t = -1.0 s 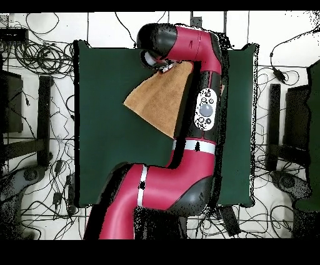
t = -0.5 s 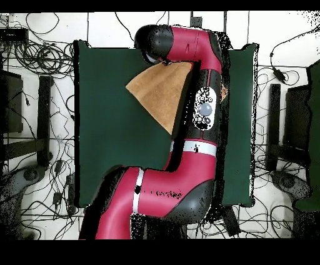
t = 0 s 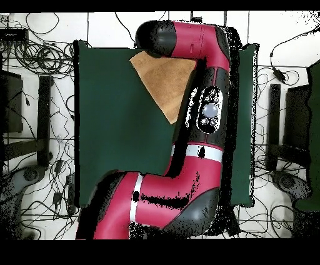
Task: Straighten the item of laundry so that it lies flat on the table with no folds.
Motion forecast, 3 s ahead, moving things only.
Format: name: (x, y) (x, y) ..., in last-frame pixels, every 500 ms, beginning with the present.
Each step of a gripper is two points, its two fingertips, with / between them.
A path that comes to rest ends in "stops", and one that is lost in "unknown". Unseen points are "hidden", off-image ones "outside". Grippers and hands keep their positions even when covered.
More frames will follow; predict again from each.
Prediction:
gripper: (177, 36)/(177, 36) (179, 31)/(179, 31) (178, 30)/(180, 33) (177, 26)/(183, 36) (181, 32)/(188, 42) (221, 62)/(227, 73) (284, 98)/(292, 108)

